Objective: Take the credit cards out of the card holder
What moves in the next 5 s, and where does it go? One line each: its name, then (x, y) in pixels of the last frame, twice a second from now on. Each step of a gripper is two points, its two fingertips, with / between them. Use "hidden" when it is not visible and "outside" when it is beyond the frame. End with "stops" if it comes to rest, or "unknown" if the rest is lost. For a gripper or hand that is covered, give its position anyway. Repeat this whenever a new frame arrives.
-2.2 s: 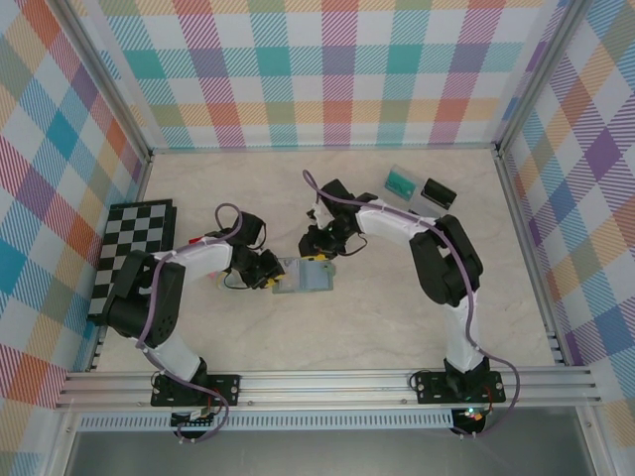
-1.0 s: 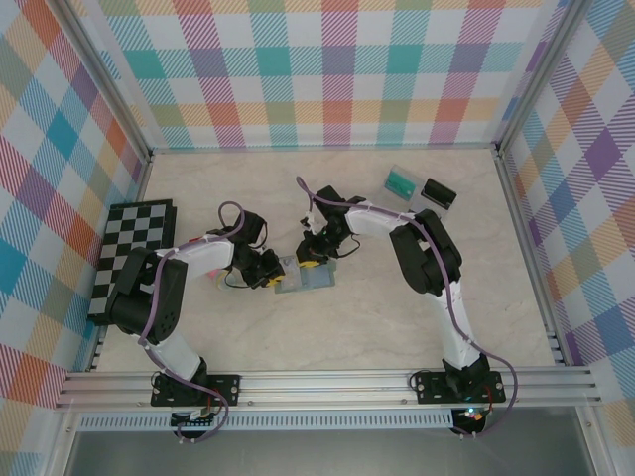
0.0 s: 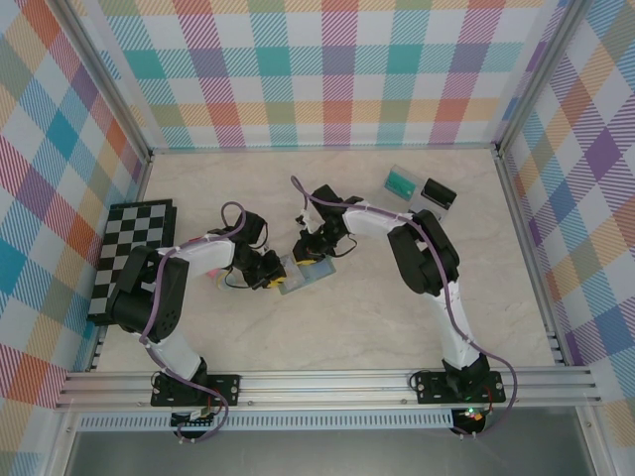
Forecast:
white credit card: (292, 271) (292, 273) (291, 273) (291, 274) (292, 273) (291, 273) (292, 272) (294, 271) (294, 271) (296, 270) (305, 264)
robot's right gripper: (295, 262)/(297, 262) (300, 262)/(300, 262) (299, 259)/(303, 259) (293, 258)/(297, 257) (295, 257)/(295, 257) (298, 257)/(298, 257) (296, 258)/(299, 257) (297, 259)/(299, 258) (297, 262)/(299, 262) (303, 259)/(303, 259) (312, 253)/(312, 253)

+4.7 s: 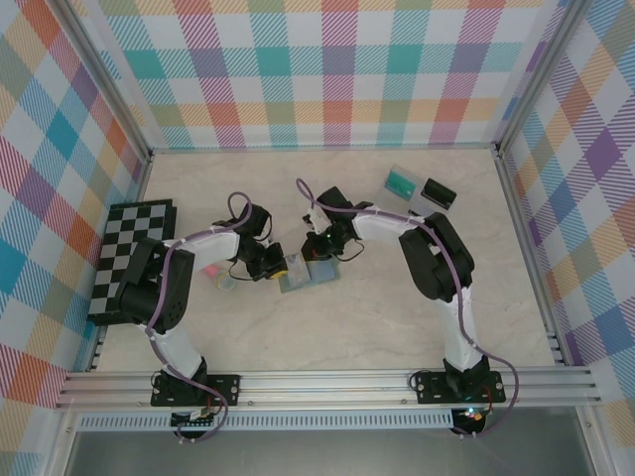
white credit card: (297, 270) (309, 260) (315, 237) (313, 216) (312, 209) (326, 197) (363, 188) (408, 194) (420, 206) (422, 210) (423, 211)
robot's left gripper: (285, 270)/(286, 269) (284, 270)/(287, 268) (277, 242)/(296, 229) (300, 216)/(308, 204) (306, 200)/(306, 200) (304, 202)/(306, 198) (271, 236)/(293, 218) (262, 251)/(288, 235) (262, 251)/(288, 237) stops
robot's right gripper: (306, 257)/(306, 257) (314, 247)/(314, 247) (324, 224)/(324, 224) (324, 204)/(324, 204) (321, 199)/(322, 201) (316, 206)/(316, 206) (372, 187)/(372, 187) (413, 193)/(413, 193) (421, 201)/(421, 201) (427, 205)/(427, 205) (430, 211)/(430, 211)

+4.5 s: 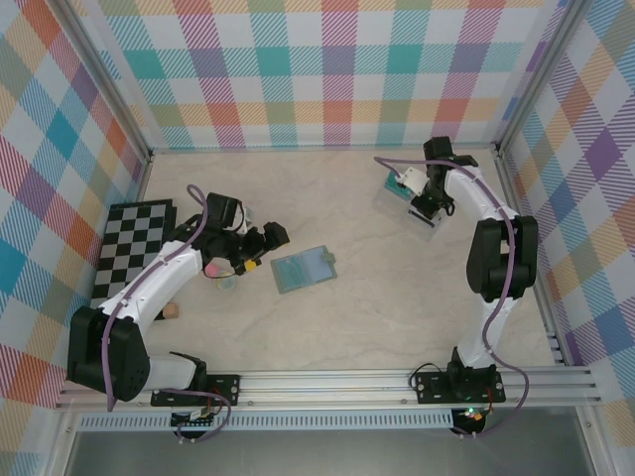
robot's left gripper: (261, 255)/(287, 240) (261, 256)/(287, 242) (261, 257)/(287, 242) (261, 257)/(287, 242) (260, 261)/(286, 246) (271, 270)/(291, 259) (280, 272)/(289, 266) stops
robot's right gripper: (427, 205)/(427, 205) (430, 211)/(430, 211) (429, 212)/(432, 208) (428, 210)/(432, 206) (414, 189)/(422, 183) (362, 223)/(371, 222) (321, 250)/(329, 251) (302, 254)/(307, 255) (301, 259)/(305, 260) (301, 263)/(304, 263) (303, 272)/(304, 272)

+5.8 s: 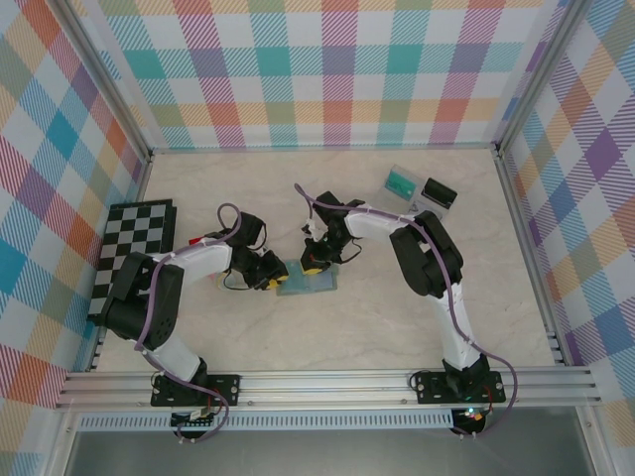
grey-green card holder: (307, 276) (308, 276) (310, 274) (313, 273) (313, 273) (313, 274) (313, 274) (313, 275) (312, 275) (308, 275) (291, 278)
black credit card: hidden hidden hidden hidden hidden hidden hidden (298, 276) (297, 275) (293, 276) (277, 280)
robot's left gripper: (283, 278)/(288, 275) (285, 278)/(289, 276) (288, 275)/(292, 273) (289, 273)/(294, 269) (290, 276)/(297, 273) (287, 276)/(294, 272) (287, 272)/(293, 269) (289, 269)/(294, 266) (293, 272)/(299, 270) (295, 267)/(295, 267) (284, 270)/(293, 268)
robot's right gripper: (306, 270)/(306, 270) (306, 271)/(306, 271) (305, 269)/(306, 269) (305, 267)/(308, 268) (308, 270)/(312, 270) (310, 272)/(314, 272) (311, 272)/(314, 272) (311, 272)/(314, 272) (311, 272)/(314, 272) (309, 266)/(318, 266) (332, 240)/(355, 241)

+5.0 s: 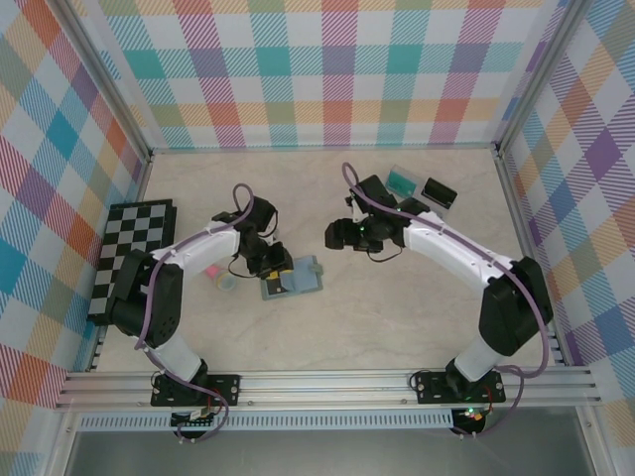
teal credit card: (288, 273) (302, 275) (302, 275) (302, 275) (302, 275) (302, 275) (303, 273) (295, 270) (286, 252) (302, 229) (308, 219)
robot's left gripper: (284, 270)/(292, 268) (297, 265)/(311, 260) (283, 272)/(290, 268) (287, 269)/(292, 266) (287, 271)/(292, 267) (289, 274)/(294, 272) (292, 272)/(293, 272) (285, 269)/(285, 269) (278, 247)/(278, 247) (298, 226)/(298, 226) (298, 221)/(298, 221)
robot's right gripper: (331, 240)/(354, 241) (332, 240)/(352, 242) (305, 260)/(312, 260) (308, 271)/(313, 270) (308, 274)/(313, 273) (309, 274)/(313, 273) (310, 274)/(313, 273) (310, 274)/(313, 273) (307, 248)/(324, 248) (305, 222)/(316, 228) (315, 216)/(315, 216)

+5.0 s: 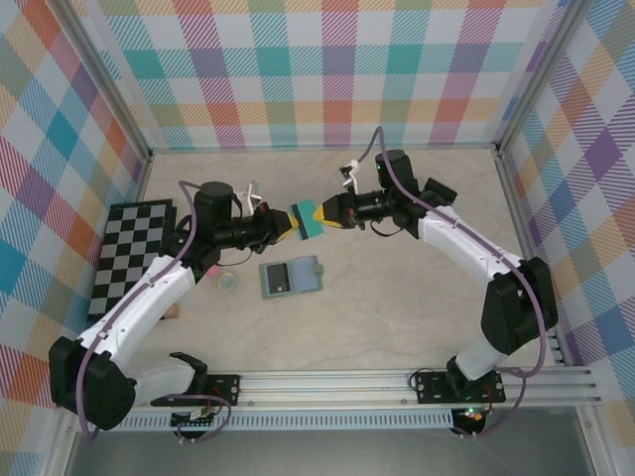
grey-green card holder: (291, 278) (291, 278) (291, 278) (291, 278) (291, 278) (291, 278) (291, 278) (291, 278) (293, 277) (306, 276) (314, 276)
teal credit card: (308, 219) (331, 210) (390, 172) (402, 173) (402, 180) stops
black credit card: (278, 279) (278, 279) (278, 279) (278, 279) (278, 279) (278, 279) (278, 279) (278, 279) (280, 278) (293, 276) (301, 276)
robot's left gripper: (298, 221)/(298, 221) (273, 232)/(298, 217) (250, 246)/(280, 232) (252, 240)/(281, 227) (251, 240)/(281, 226) (253, 244)/(282, 230) (251, 258)/(279, 243) (260, 268)/(279, 257) (265, 277)/(277, 270) (280, 274)/(287, 270) (287, 275)/(292, 272)
robot's right gripper: (315, 216)/(315, 216) (340, 205)/(340, 205) (395, 169)/(395, 169) (405, 168)/(405, 168) (408, 176)/(408, 176) (406, 180)/(409, 177) (398, 172)/(407, 168) (347, 228)/(356, 228) (322, 245)/(329, 246) (311, 254)/(317, 255) (310, 266)/(315, 267)

